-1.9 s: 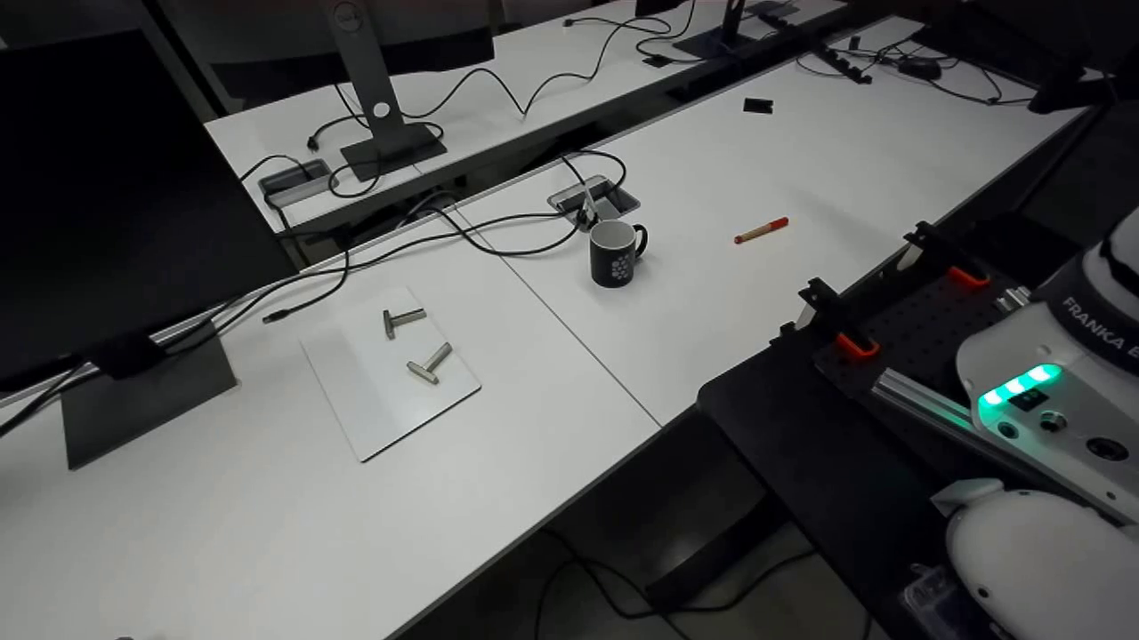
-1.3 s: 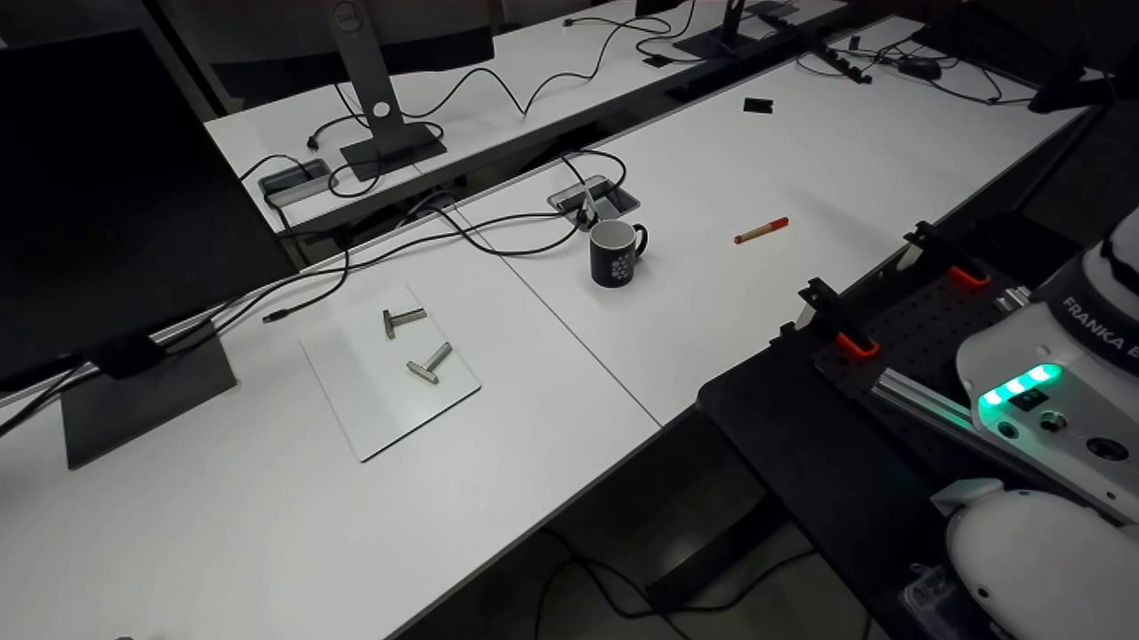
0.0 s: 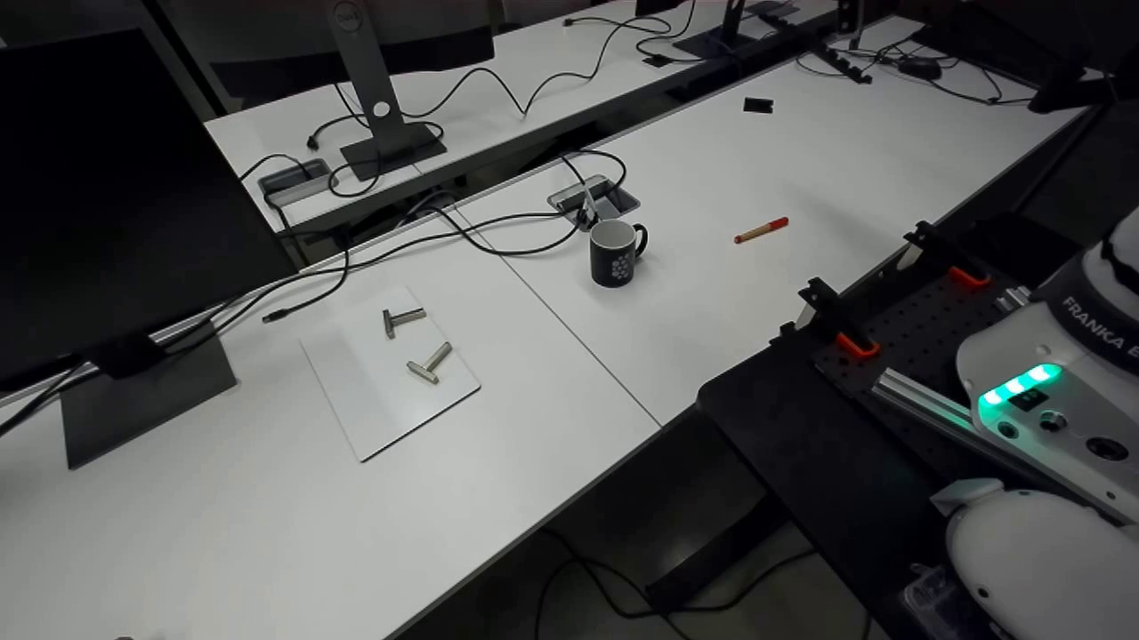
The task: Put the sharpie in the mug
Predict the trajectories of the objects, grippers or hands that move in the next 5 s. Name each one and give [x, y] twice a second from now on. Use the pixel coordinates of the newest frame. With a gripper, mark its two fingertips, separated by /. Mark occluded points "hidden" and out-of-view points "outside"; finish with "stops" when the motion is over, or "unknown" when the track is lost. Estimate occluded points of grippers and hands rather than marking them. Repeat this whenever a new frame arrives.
gripper: [888, 8]/[850, 37] [830, 50]/[781, 78] [831, 82]/[774, 111] [840, 102]/[778, 130] [826, 114]/[762, 135] [787, 165]/[728, 172] [769, 187]/[716, 186] [770, 201]/[720, 199] [758, 199]/[711, 191] [769, 224]/[728, 212] [765, 240]/[730, 224]

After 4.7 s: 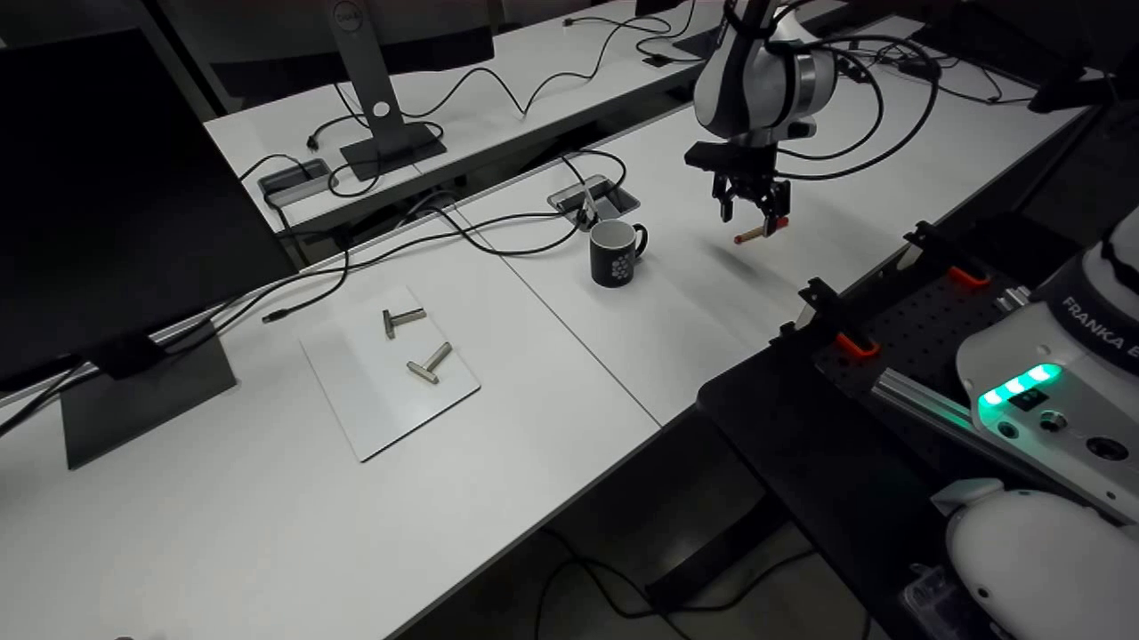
gripper: [768, 234]/[730, 220] [763, 242]/[729, 227] [769, 233]/[736, 216] [774, 240]/[742, 224] [772, 248]/[744, 233] [762, 248]/[751, 242] [757, 246]/[757, 246] [754, 242]/[754, 242] [748, 230]/[745, 228] [759, 230]/[739, 217] [755, 240]/[726, 218]

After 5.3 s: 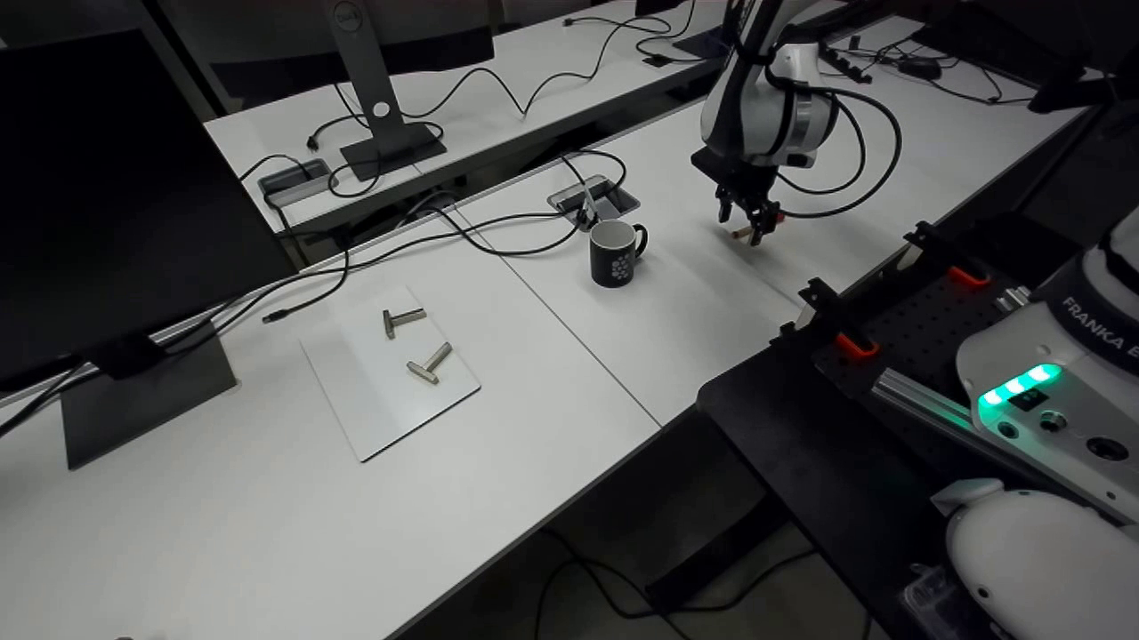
gripper: [753, 244]/[726, 221] [757, 242]/[730, 219] [760, 248]/[733, 225] [758, 248]/[737, 231] [750, 242]/[744, 238] [748, 243]/[748, 243] [746, 242]/[746, 242] [743, 239]/[730, 230] [753, 237]/[724, 217] stops

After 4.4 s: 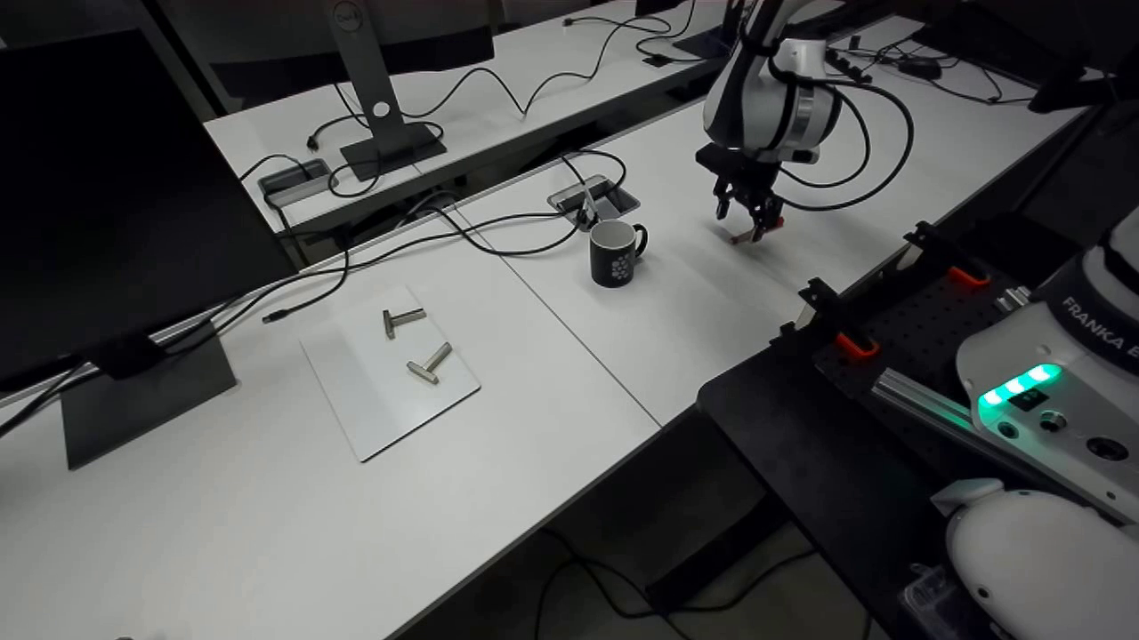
orange-capped sharpie marker: [758, 231] [758, 231] [758, 231] [758, 231] [758, 231] [760, 233] [758, 226] [754, 214] [735, 211] [713, 210] [708, 208]
gripper: [754, 240]/[724, 218] [758, 240]/[728, 217] [760, 243]/[728, 222] [766, 248]/[735, 227] [759, 248]/[740, 235] [750, 241]/[745, 237] [750, 240]/[745, 236] [745, 224]/[740, 221] [732, 215]/[727, 212] [704, 220]/[698, 217] [700, 221]/[694, 218]

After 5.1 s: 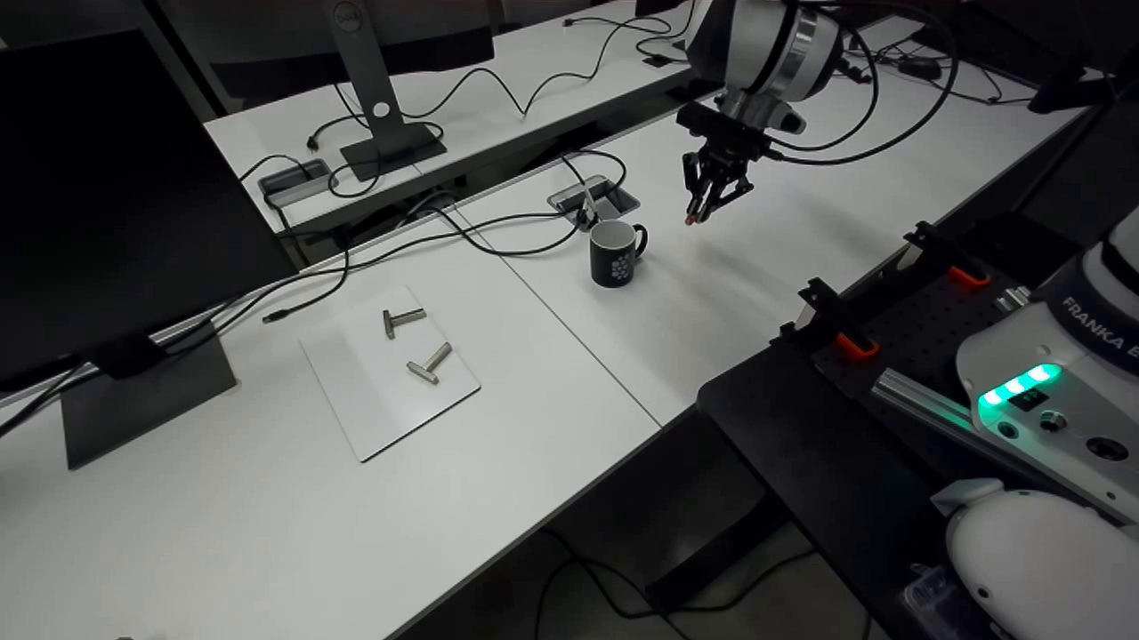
orange-capped sharpie marker: [708, 208] [692, 215] [667, 214] [648, 206] [630, 205] [633, 207] [625, 211] [614, 209] [607, 210] [602, 220] [600, 222]
gripper: [700, 221]/[694, 218] [685, 228]/[679, 224] [661, 226]/[655, 221] [641, 213]/[635, 209] [629, 210]/[623, 205] [633, 211]/[627, 207] [625, 219]/[618, 214] [614, 210]/[607, 206] [611, 214]/[603, 209] [606, 224]/[599, 219] [602, 224]/[595, 219]

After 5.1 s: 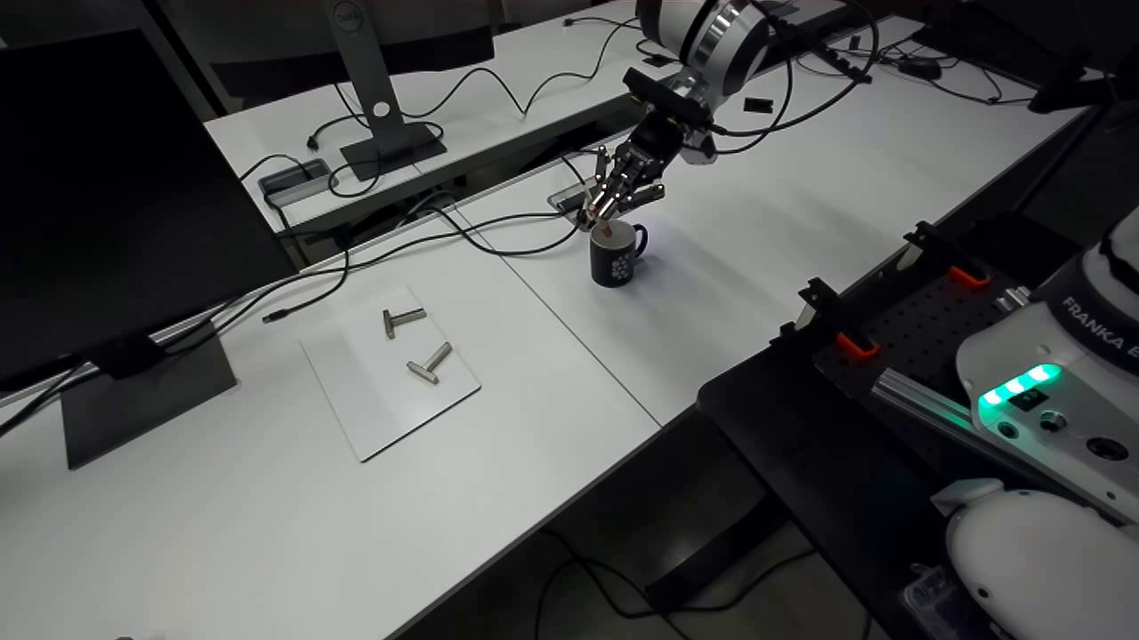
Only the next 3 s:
orange-capped sharpie marker: [600, 222] [600, 224] [607, 247] stops
gripper: [602, 223]/[596, 218] [602, 221]/[596, 217] [611, 226]/[586, 208] [623, 227]/[584, 197] [635, 218]/[591, 191] [674, 217]/[621, 201] [724, 216]/[670, 219]

